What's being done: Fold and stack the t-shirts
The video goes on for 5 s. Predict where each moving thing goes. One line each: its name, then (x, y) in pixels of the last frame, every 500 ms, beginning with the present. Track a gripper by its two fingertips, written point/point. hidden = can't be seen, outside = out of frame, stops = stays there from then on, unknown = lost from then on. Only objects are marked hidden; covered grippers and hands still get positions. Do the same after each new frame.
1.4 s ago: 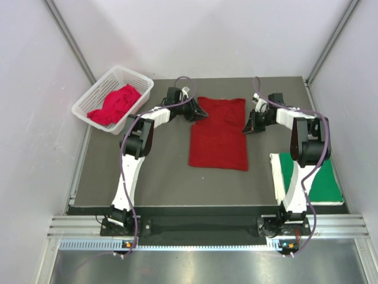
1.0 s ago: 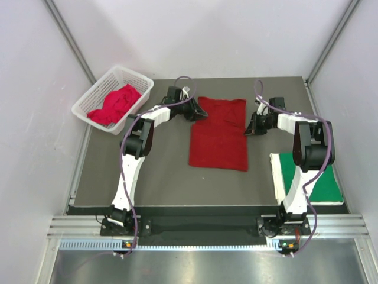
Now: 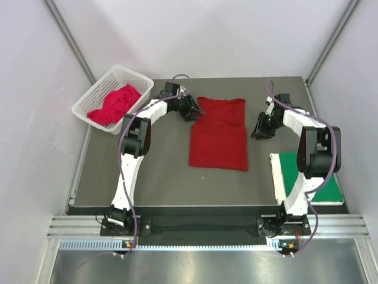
dark red t-shirt: (219, 134) (219, 134) (219, 134) (219, 134) (219, 134) (219, 135) (220, 136) (221, 137) (222, 139) (223, 140) (225, 142)
robot's left gripper: (200, 118)/(204, 114) (187, 129)/(193, 126) (187, 156)/(193, 152) (190, 165)/(196, 159) (189, 166)/(195, 160) (192, 161)/(192, 161) (188, 162)/(190, 161) (188, 169)/(194, 166) (191, 170)/(196, 167) (192, 167)/(192, 167) (193, 166)/(193, 166)
robot's right gripper: (252, 137)/(256, 138) (240, 156)/(242, 157) (243, 160)/(250, 162) (244, 167)/(252, 173) (243, 165)/(250, 170) (248, 169)/(248, 169) (250, 171)/(250, 171) (250, 173)/(250, 173) (251, 174)/(251, 174) (252, 176)/(252, 176) (255, 177)/(255, 177)

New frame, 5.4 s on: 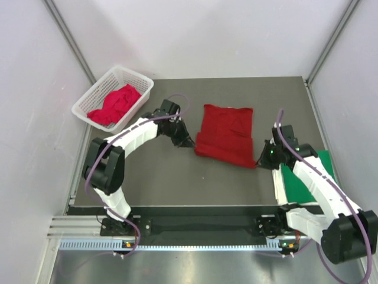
dark red t-shirt: (226, 136) (225, 125) (227, 115) (228, 117) (228, 117) (227, 118) (227, 118) (227, 118) (227, 118) (227, 119) (222, 122)
robot's left gripper: (195, 146)/(195, 146) (202, 106)/(202, 106) (211, 89)/(211, 89) (200, 97)/(202, 94) (206, 116)/(208, 115) (201, 117)/(204, 116) (207, 116)/(210, 114) (202, 119)/(205, 117) (192, 116)/(199, 112) (199, 125)/(201, 124) (196, 132)/(196, 132)
robot's right gripper: (257, 164)/(257, 164) (258, 125)/(258, 125) (260, 113)/(260, 113) (259, 107)/(267, 112) (248, 119)/(253, 122) (253, 119)/(255, 120) (242, 120)/(246, 122) (250, 130)/(253, 131) (245, 125)/(253, 129) (243, 138)/(249, 140) (245, 149)/(245, 149)

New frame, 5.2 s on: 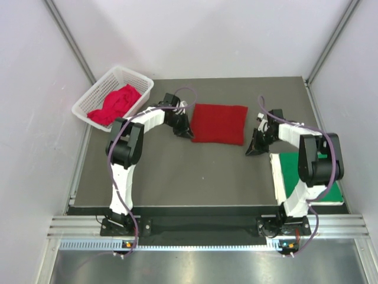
dark red t-shirt: (219, 124) (216, 127) (214, 127) (213, 128) (213, 128) (213, 128) (214, 128) (213, 128) (209, 128) stops
robot's left gripper: (193, 138)/(194, 138) (188, 128)/(191, 126) (198, 117)/(200, 115) (195, 111)/(197, 109) (176, 123)/(181, 119) (182, 148)/(187, 144) (187, 144)/(188, 143) (183, 139)/(183, 139) (176, 133)/(176, 133) stops
robot's right gripper: (246, 154)/(246, 154) (241, 135)/(251, 138) (238, 139)/(245, 141) (233, 152)/(236, 153) (233, 136)/(245, 138) (234, 118)/(245, 121) (229, 110)/(237, 112) (226, 113)/(234, 115) (226, 119)/(235, 122) (222, 126)/(229, 130) (227, 133)/(227, 133)

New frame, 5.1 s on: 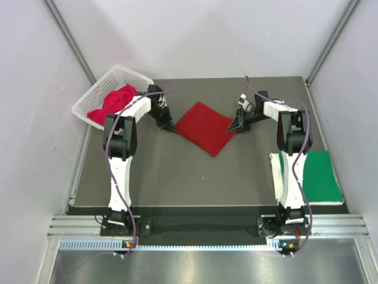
dark red t-shirt: (207, 129) (214, 134) (234, 143) (253, 150) (268, 151) (283, 152) (294, 161) (298, 170) (300, 172) (302, 175) (302, 175)
robot's left gripper: (175, 132)/(175, 132) (167, 129)/(170, 127) (174, 140)/(176, 138) (190, 142)/(193, 140) (224, 148)/(229, 144) (218, 153)/(223, 149) (215, 157)/(219, 153) (215, 155)/(218, 151) (210, 151)/(213, 147) (209, 151)/(213, 147) (206, 153)/(210, 149)
robot's right gripper: (227, 133)/(228, 133) (235, 139)/(236, 139) (252, 143)/(253, 143) (270, 153)/(271, 153) (285, 157)/(286, 157) (302, 149)/(303, 150) (316, 167)/(317, 168) (322, 176)/(323, 177) (323, 185)/(324, 186) (331, 177)/(341, 187) (314, 177)/(316, 181)

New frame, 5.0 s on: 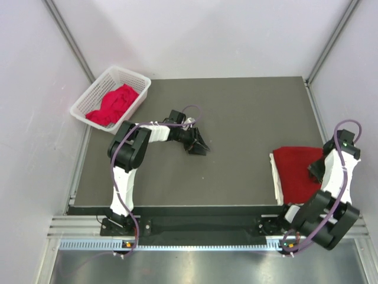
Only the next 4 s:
robot's left gripper: (206, 153)/(210, 150) (204, 152)/(208, 149) (203, 148)/(207, 145) (201, 148)/(205, 146) (200, 149)/(205, 146) (200, 138)/(204, 135) (185, 113)/(199, 109) (172, 113)/(188, 112) (172, 112)/(189, 111)
robot's right gripper: (314, 179)/(316, 182) (325, 179)/(328, 182) (331, 179)/(335, 184) (306, 169)/(306, 169) (293, 190)/(293, 190) (300, 158)/(305, 161) (270, 127)/(289, 136) (267, 120)/(284, 127) (265, 121)/(281, 129)

